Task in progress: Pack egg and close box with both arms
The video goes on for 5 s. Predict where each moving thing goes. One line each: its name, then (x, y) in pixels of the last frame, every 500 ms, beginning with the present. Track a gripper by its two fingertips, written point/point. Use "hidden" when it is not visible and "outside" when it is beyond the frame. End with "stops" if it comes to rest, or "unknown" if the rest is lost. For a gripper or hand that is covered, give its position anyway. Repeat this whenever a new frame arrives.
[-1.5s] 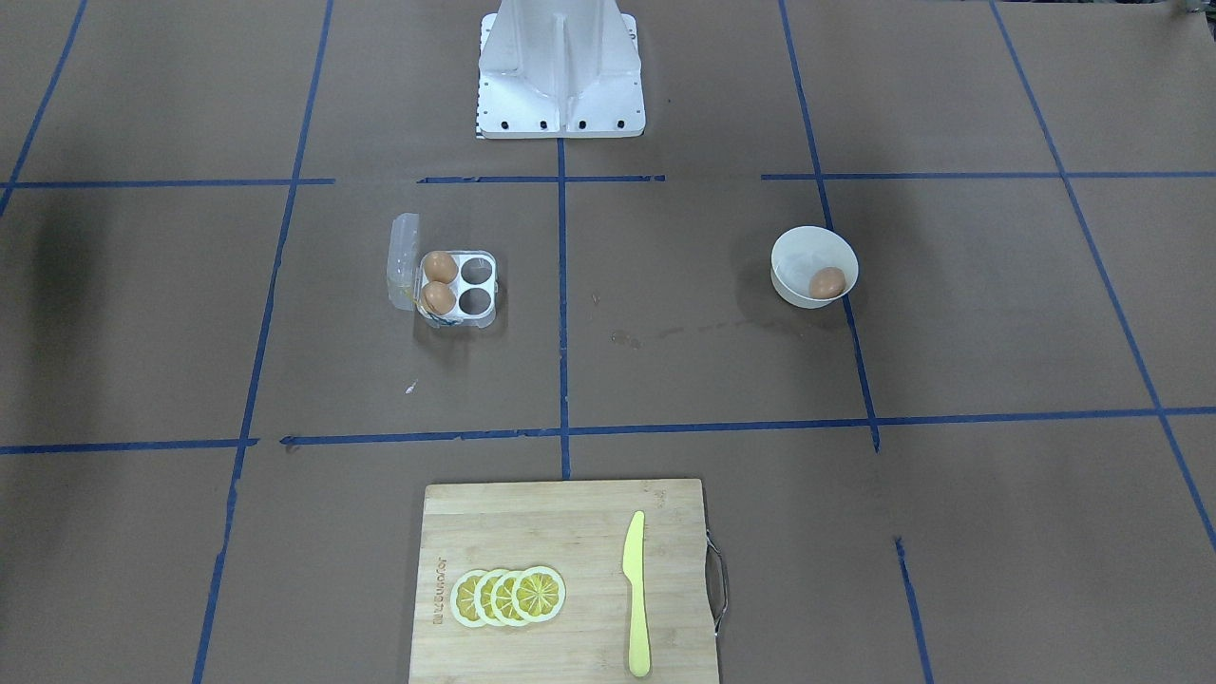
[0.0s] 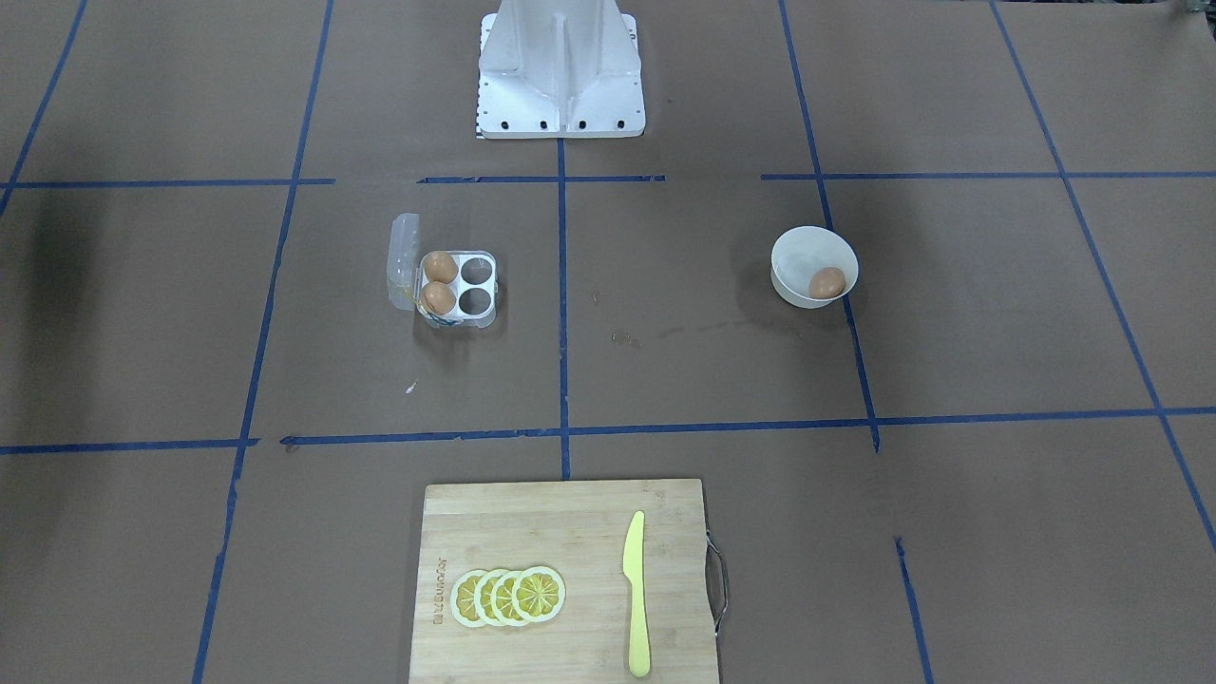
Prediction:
robot's left gripper: outside (1163, 286)/(1091, 267) (997, 283)/(928, 255) (888, 275)/(825, 247) (850, 269)/(796, 247) (827, 273)/(781, 255) (831, 278)/(791, 262) (831, 284)/(792, 267) stops

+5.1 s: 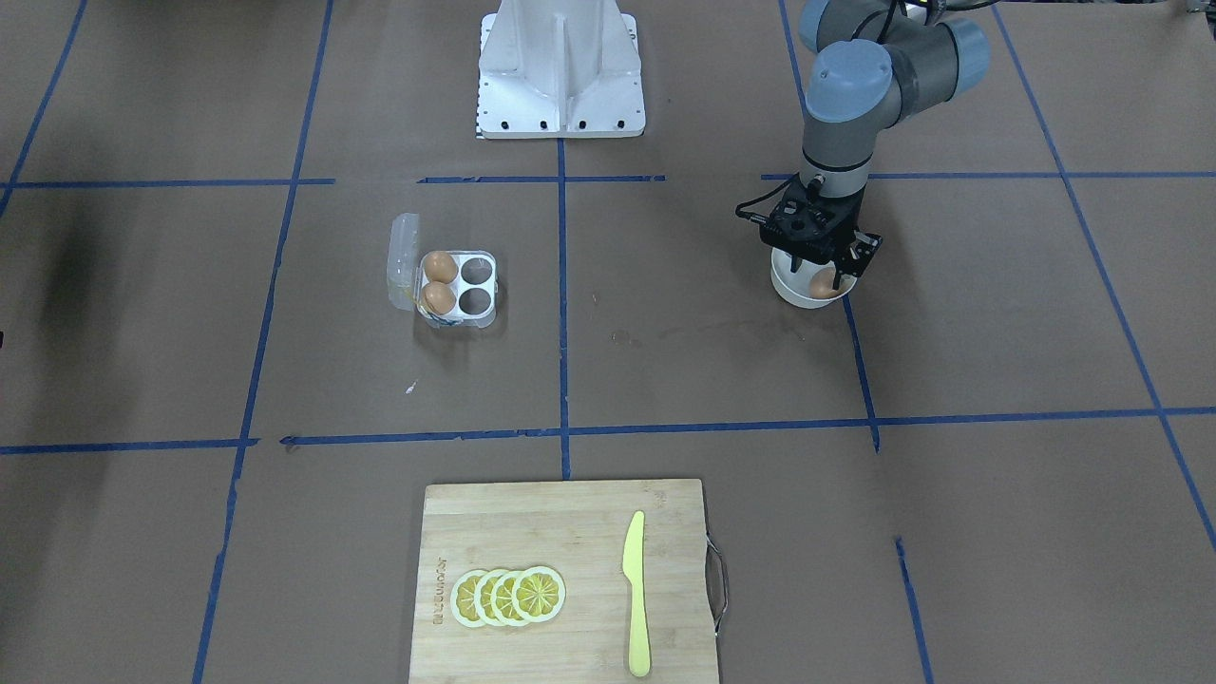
brown egg: (823, 283) (822, 282) (820, 281) (817, 274) (814, 267) (778, 260) (682, 255) (606, 255) (555, 260) (504, 265) (475, 268)
robot's left gripper: (835, 288)/(797, 272) (836, 288)/(798, 273) (835, 290)/(798, 275) (831, 289)/(802, 277) (840, 274)/(809, 263) (810, 273)/(778, 262) (710, 272)/(677, 263) (591, 246)/(561, 242) (512, 253)/(480, 251) (496, 266)/(463, 264) (489, 268)/(456, 266)

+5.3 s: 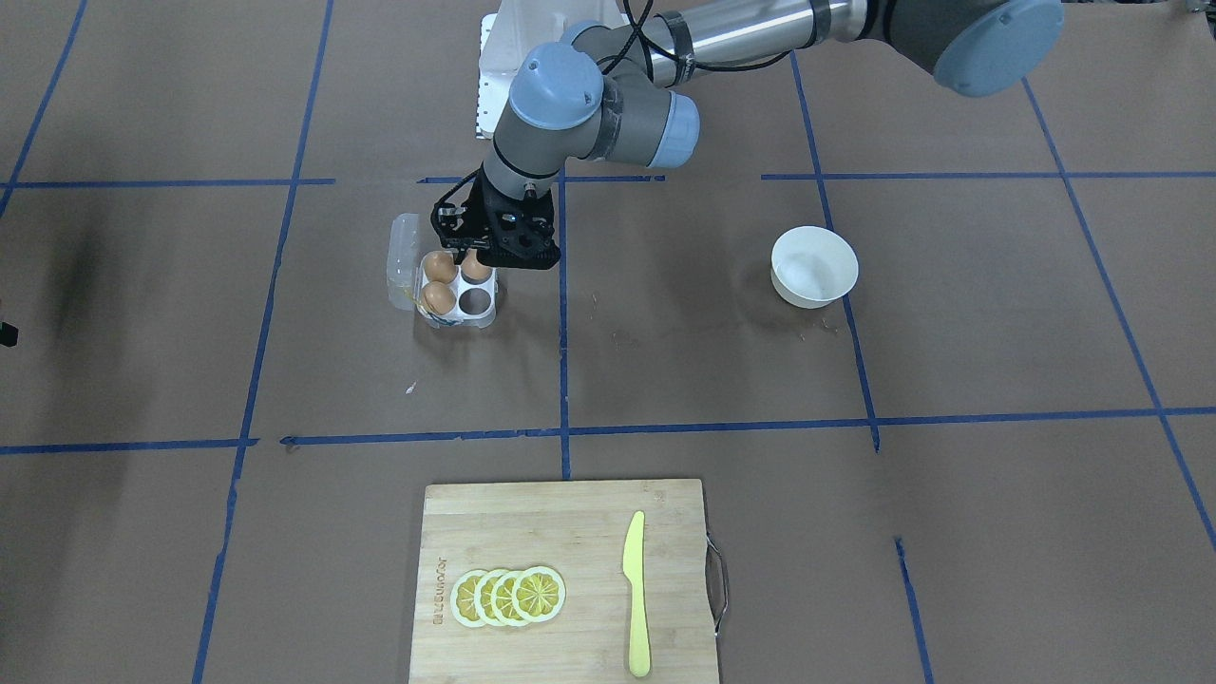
robot's left gripper: (489, 267)/(456, 265) (494, 268)/(453, 264) (495, 268)/(450, 263) (541, 267)/(498, 259) (685, 283)/(638, 272) (862, 318)/(811, 304) (916, 323)/(864, 307) (927, 325)/(874, 309) (1018, 332)/(961, 314) (1150, 330)/(1087, 312) outside/(1203, 295)
robot's right gripper: outside outside (1, 352)/outside (80, 350)/(5, 368) (244, 348)/(202, 354) (319, 318)/(319, 318) (398, 299)/(398, 299) (422, 296)/(422, 296) (317, 327)/(317, 327) (142, 371)/(139, 372) outside

